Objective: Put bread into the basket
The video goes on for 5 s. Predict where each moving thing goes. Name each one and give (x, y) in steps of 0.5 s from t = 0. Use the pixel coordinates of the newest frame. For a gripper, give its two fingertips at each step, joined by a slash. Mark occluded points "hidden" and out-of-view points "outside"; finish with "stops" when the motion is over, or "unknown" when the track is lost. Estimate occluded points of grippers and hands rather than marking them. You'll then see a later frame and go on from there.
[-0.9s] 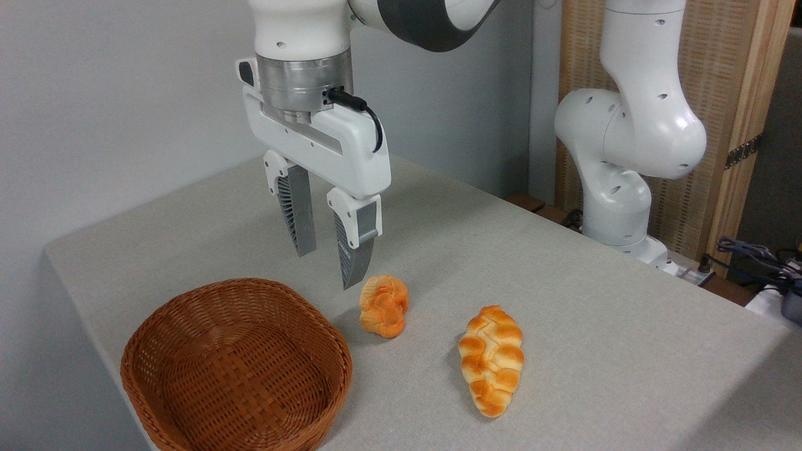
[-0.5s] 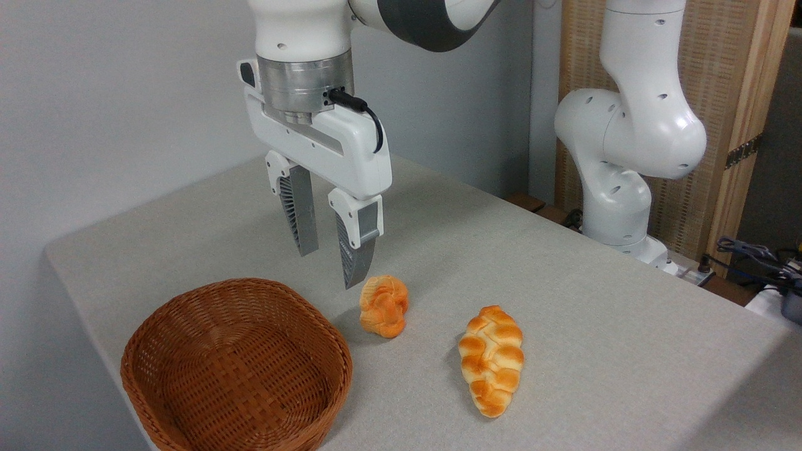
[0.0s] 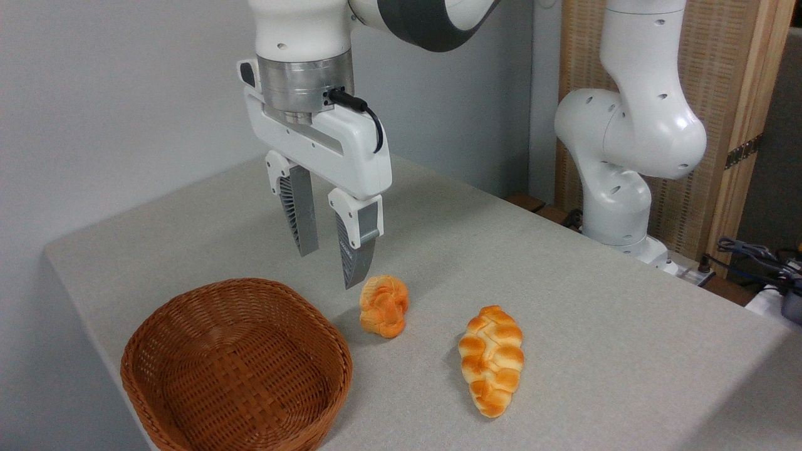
round knotted bread roll: (383, 306) (383, 306) (383, 306) (383, 306) (383, 306) (382, 306) (376, 303) (366, 299) (356, 295) (327, 290) (283, 298)
robot gripper: (307, 254)/(350, 288) (317, 253)/(360, 287) (350, 263)/(395, 292) (364, 272)/(406, 298) (365, 282)/(402, 304) (366, 291)/(398, 311) (361, 291)/(389, 309) (353, 284)/(378, 302) (344, 278)/(367, 295) (318, 271)/(338, 289) (277, 279)/(297, 301)

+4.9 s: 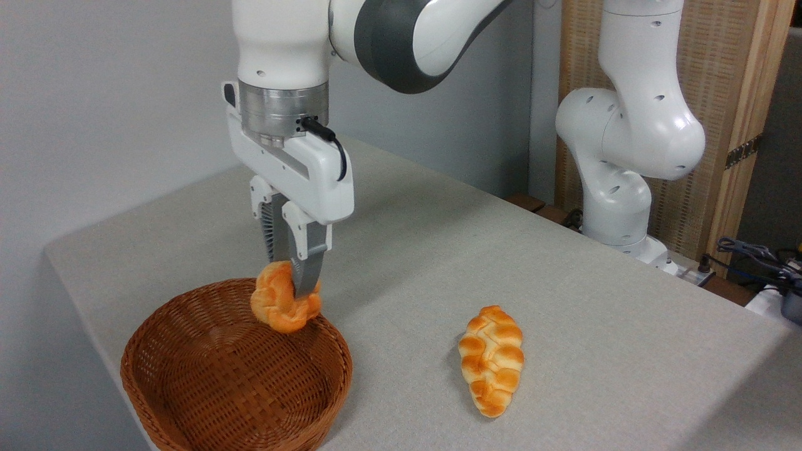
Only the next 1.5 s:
round knotted bread roll: (286, 297) (272, 304) (257, 352) (246, 391)
robot gripper: (279, 278)/(299, 299) (267, 284)/(286, 307) (263, 280)/(291, 311) (259, 276)/(294, 314)

